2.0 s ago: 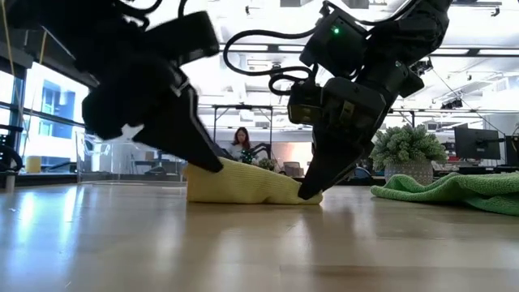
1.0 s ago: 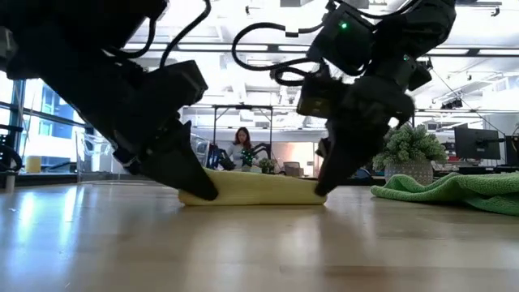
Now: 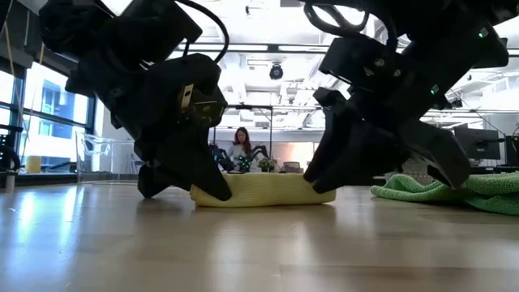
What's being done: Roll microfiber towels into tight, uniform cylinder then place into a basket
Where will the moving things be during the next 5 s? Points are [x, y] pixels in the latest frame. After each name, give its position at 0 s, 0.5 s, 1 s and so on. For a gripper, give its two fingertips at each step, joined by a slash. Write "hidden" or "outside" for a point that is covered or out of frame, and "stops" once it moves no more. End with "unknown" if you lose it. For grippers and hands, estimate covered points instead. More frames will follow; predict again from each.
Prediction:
left gripper: [227, 199]/[212, 192] [227, 199]/[212, 192] [225, 195]/[210, 191] [182, 185]/[175, 181] [213, 127]/[210, 124] [216, 185]/[223, 177] [221, 199]/[220, 190] [222, 194]/[215, 187] [222, 189]/[210, 185] [218, 185]/[204, 183] [206, 182]/[196, 182]
right gripper: [317, 191]/[307, 179] [313, 199]/[299, 182] [309, 204]/[302, 187] [302, 200]/[306, 187] [304, 199]/[310, 189] [303, 198]/[310, 189] [304, 197]/[310, 188] [315, 192]/[313, 182] [325, 188]/[316, 176] [327, 188]/[315, 175] [314, 197]/[309, 182]

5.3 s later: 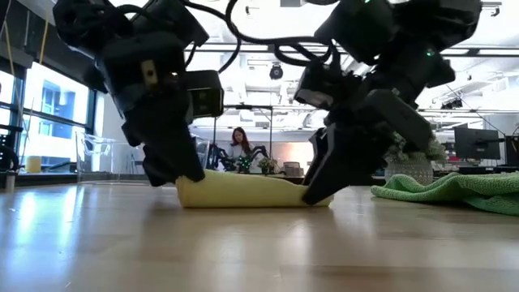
yellow microfiber towel: [253, 190] [256, 183] [256, 185] [256, 193] [251, 187] [251, 189] [250, 191] [246, 193] [242, 191] [246, 183] [250, 185]
left gripper: [199, 180]/[191, 181] [202, 145]/[196, 143] [228, 134]/[224, 130] [228, 194]/[225, 186] [226, 193]/[215, 189] [231, 191]/[217, 188] [231, 191]/[217, 188] [232, 191]/[217, 188] [213, 179]/[203, 180] [223, 109]/[222, 124] [225, 172]/[230, 163]
right gripper: [307, 202]/[305, 186] [304, 199]/[311, 188] [302, 196]/[317, 187] [302, 196]/[317, 187] [324, 162]/[319, 157] [331, 171]/[314, 163] [315, 185]/[300, 172] [305, 205]/[293, 186] [298, 202]/[293, 187] [290, 195]/[298, 187] [293, 191]/[311, 183]

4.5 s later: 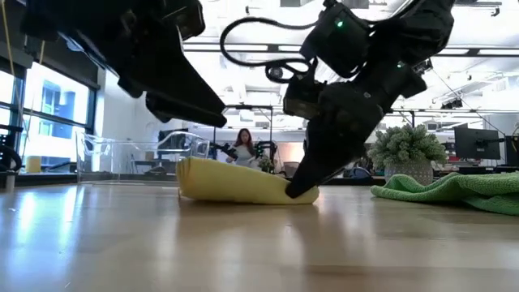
yellow microfiber towel: [246, 183] [250, 185] [253, 191] [272, 188] [272, 188] [265, 189] [255, 187] [254, 188] [252, 189] [253, 189] [259, 187]
left gripper: [223, 109]/[222, 124] [225, 172]/[230, 163] [228, 198]/[226, 189] [247, 195]/[230, 191] [247, 195]/[230, 191] [247, 195]/[230, 191] [237, 194]/[220, 191] [236, 194]/[219, 191] [236, 194]/[219, 191] [236, 194]/[219, 190] [234, 141]/[227, 147]
right gripper: [290, 195]/[298, 187] [293, 191]/[311, 183] [295, 190]/[310, 182] [333, 127]/[315, 133] [336, 170]/[319, 162] [328, 182]/[314, 172] [318, 182]/[307, 168] [312, 190]/[304, 172] [305, 198]/[301, 175] [299, 201]/[302, 179] [303, 198]/[313, 183]

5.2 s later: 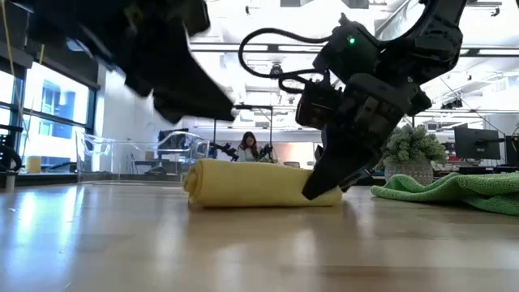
left gripper: [232, 106]/[231, 118] [234, 164]/[234, 156] [233, 163]/[229, 158] [232, 161]/[225, 161] [235, 152]/[227, 158] [243, 132]/[238, 148] [236, 190]/[226, 188] [239, 191]/[227, 190] [241, 191]/[228, 191] [241, 191]/[228, 191] [233, 181]/[223, 181]
right gripper: [307, 197]/[319, 184] [308, 195]/[324, 184] [308, 195]/[324, 184] [309, 195]/[324, 184] [309, 195]/[324, 184] [309, 195]/[324, 184] [309, 195]/[324, 184] [328, 152]/[322, 146] [331, 153]/[314, 145] [316, 198]/[303, 180] [305, 200]/[302, 181]

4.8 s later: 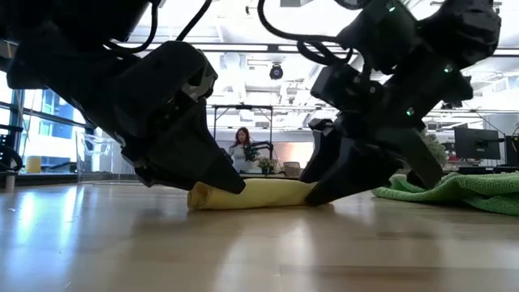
yellow microfiber towel: [258, 194] [260, 183] [257, 174] [255, 187] [256, 189] [257, 187] [257, 187] [255, 191] [251, 191] [248, 188] [245, 186]
left gripper: [241, 191]/[228, 191] [222, 166]/[217, 167] [238, 89]/[234, 105] [239, 182]/[236, 169] [240, 196]/[234, 187] [240, 196]/[234, 187] [240, 196]/[234, 187] [241, 196]/[234, 187] [241, 196]/[234, 187] [248, 179]/[238, 177] [256, 162]/[242, 167]
right gripper: [310, 202]/[302, 182] [298, 198]/[303, 180] [294, 191]/[309, 180] [293, 191]/[309, 180] [302, 176]/[307, 169] [328, 124]/[310, 128] [318, 165]/[306, 159] [314, 191]/[302, 178] [302, 197]/[298, 181] [298, 194]/[299, 181] [294, 191]/[299, 181]

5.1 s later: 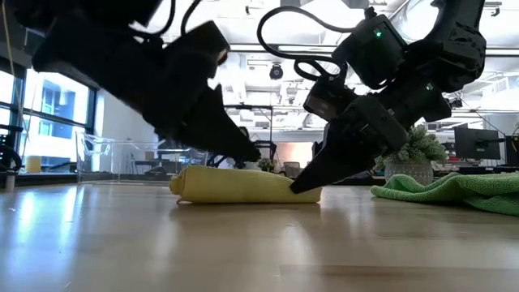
yellow microfiber towel: [245, 185] [244, 185] [242, 185] [227, 170] [189, 134] [157, 112] [151, 139] [151, 152] [149, 155] [146, 158] [144, 160]
clear plastic basket: [143, 159] [143, 159] [143, 159] [143, 159] [143, 159] [143, 159] [143, 159] [142, 159] [138, 159] [134, 159] [131, 159]
left gripper: [257, 158]/[243, 165] [256, 172]/[243, 170] [256, 186]/[242, 175] [239, 179]/[226, 164] [199, 141]/[189, 129] [164, 116]/[156, 107] [156, 143]/[149, 134] [154, 156]/[150, 144] [149, 159]/[148, 147] [144, 162]/[147, 150] [139, 165]/[146, 152]
right gripper: [294, 191]/[299, 181] [314, 181]/[318, 172] [334, 171]/[337, 163] [351, 148]/[353, 142] [362, 108]/[365, 102] [370, 76]/[375, 71] stops

